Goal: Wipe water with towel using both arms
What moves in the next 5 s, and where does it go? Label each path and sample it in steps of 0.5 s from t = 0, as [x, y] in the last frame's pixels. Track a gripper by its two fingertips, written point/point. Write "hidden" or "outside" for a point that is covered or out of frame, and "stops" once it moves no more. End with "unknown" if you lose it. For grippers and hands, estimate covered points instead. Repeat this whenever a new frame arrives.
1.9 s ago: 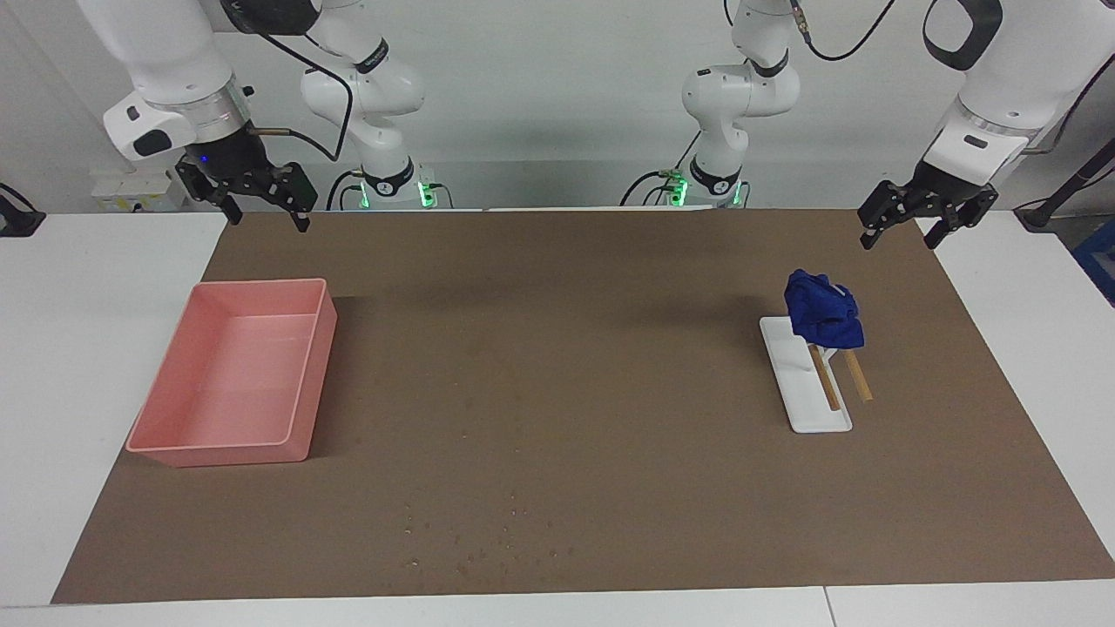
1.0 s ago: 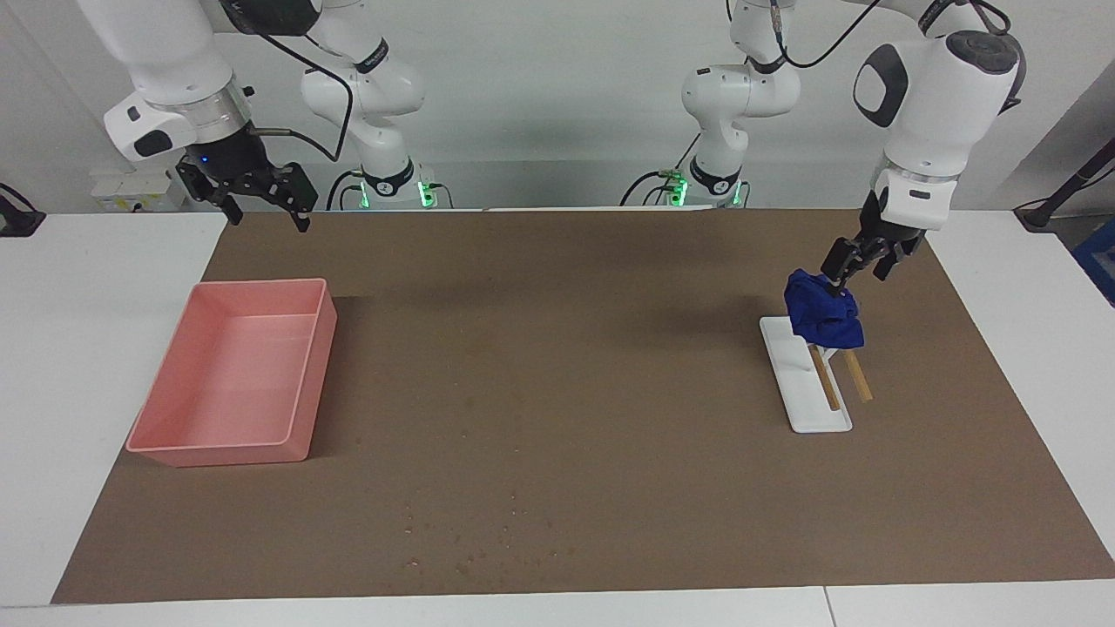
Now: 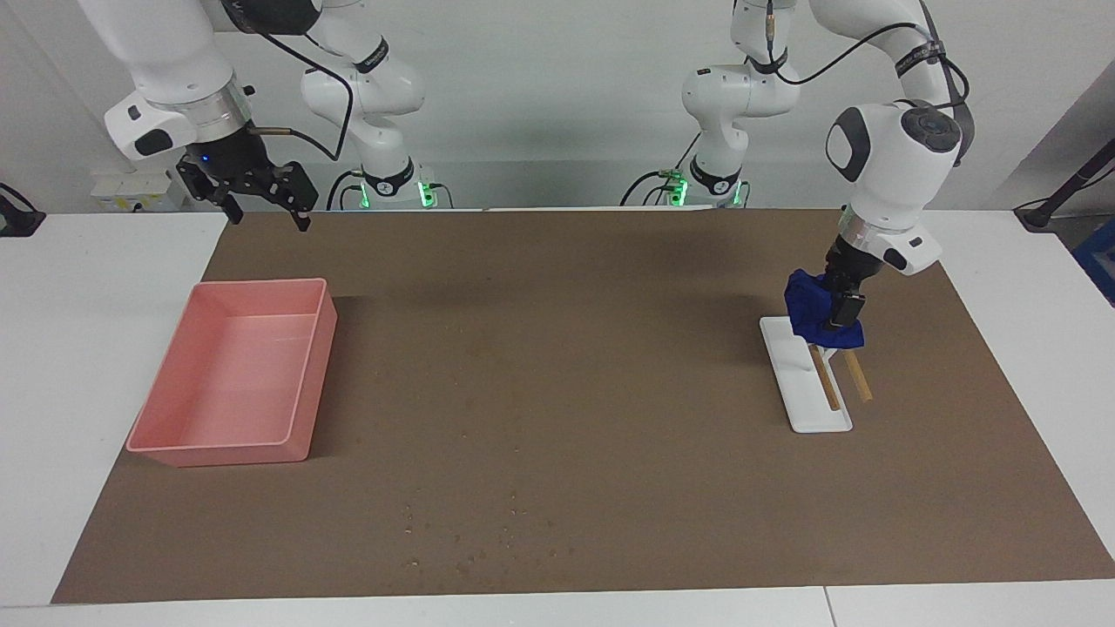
blue towel: [824, 310] [822, 312] [810, 306] [756, 275] [644, 234] [545, 202] [491, 180] [483, 175] [484, 180] [483, 185] [474, 223]
robot's left gripper: [832, 329]/[827, 291] [830, 332]/[825, 302] [820, 314]/[820, 305] [782, 275]/[782, 267] [656, 227]/[655, 219] [545, 195]/[543, 188] [489, 157]/[484, 152] [479, 157]/[474, 153] [481, 160]/[476, 156] [495, 167]/[478, 151] [563, 210]/[550, 185]
robot's right gripper: [241, 219]/[303, 226] [241, 219]/[304, 227] [244, 219]/[307, 226] [248, 219]/[310, 227] [329, 207]/[372, 224] [407, 183]/[431, 214] [447, 175]/[462, 214] [466, 175]/[481, 214] [478, 186]/[485, 201] [480, 192]/[482, 197] [472, 223]/[474, 228]

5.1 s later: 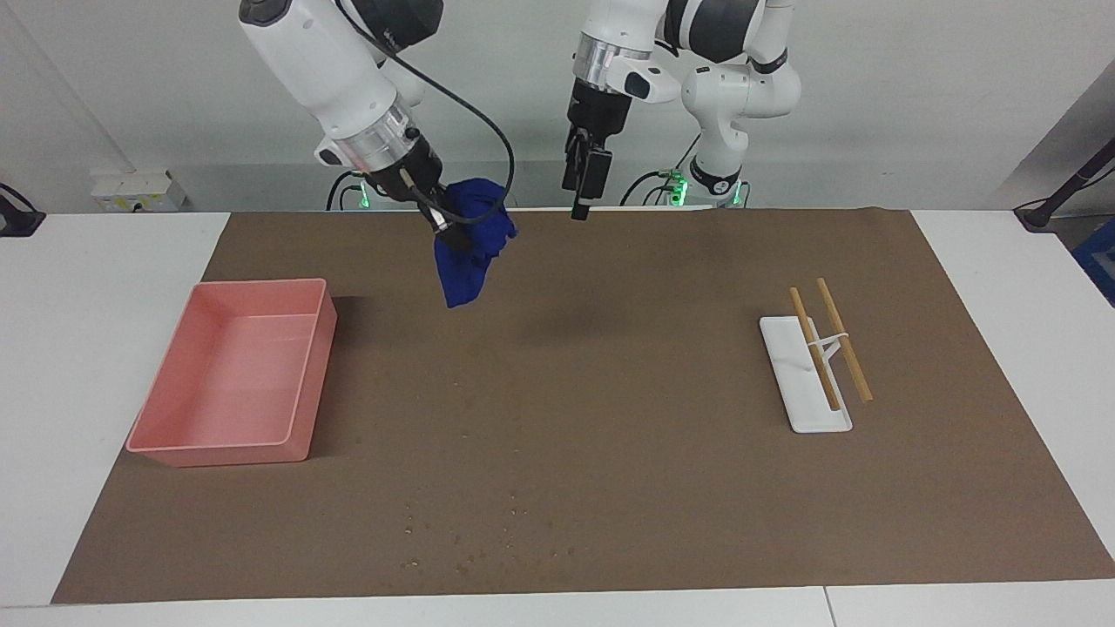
blue towel: [470, 237] [455, 381] [453, 473] [478, 482] [508, 464] [499, 436] [487, 392] [481, 353] [476, 328] [454, 333] [411, 333]
robot's left gripper: [580, 219]/[570, 191] [657, 234]/[673, 198] [734, 220]/[774, 196] [833, 219]/[883, 212] [820, 247]/[878, 244] [820, 259]/[878, 258] [828, 249]/[888, 248] stops
robot's right gripper: [468, 248]/[470, 252] [451, 385]/[452, 389] [449, 480]/[452, 484] [497, 483]/[501, 486] [523, 466]/[527, 468] [507, 432]/[511, 435] [491, 375]/[494, 378] [487, 344]/[491, 347] [479, 321]/[483, 323] [451, 327]/[456, 329] [408, 325]/[413, 327]

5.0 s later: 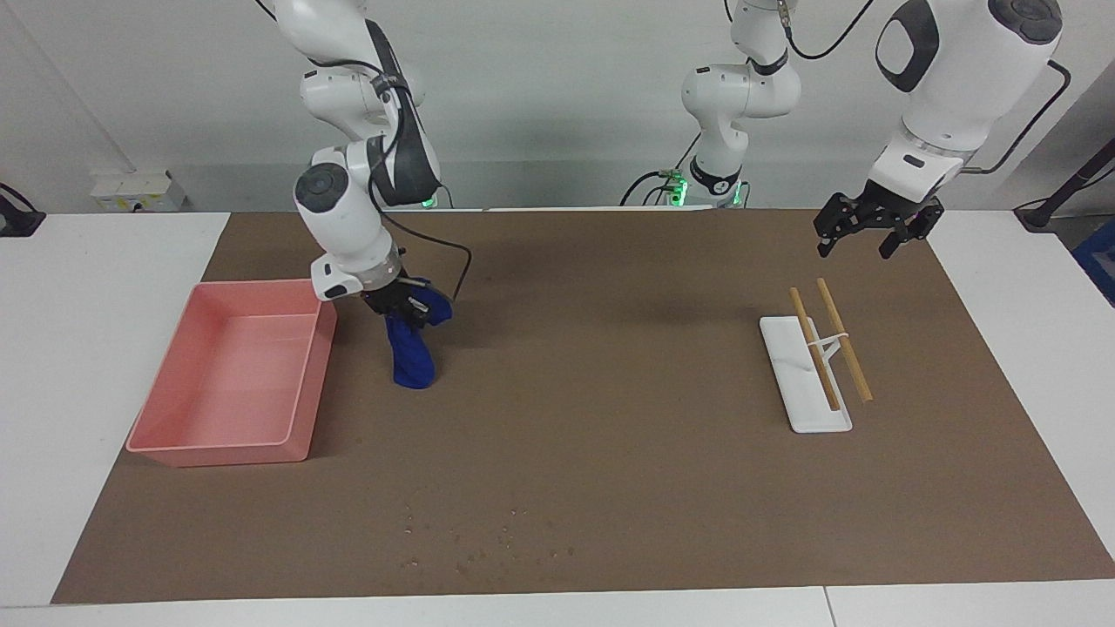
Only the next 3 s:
blue towel: [416, 334] [300, 310] [237, 311] [252, 343] [266, 357] stops
robot's right gripper: [410, 327]/[415, 329] [297, 297]/[303, 299] [228, 311]/[233, 313] [245, 351]/[251, 353] [220, 340]/[258, 352] [232, 292]/[288, 299] [220, 232]/[283, 240]

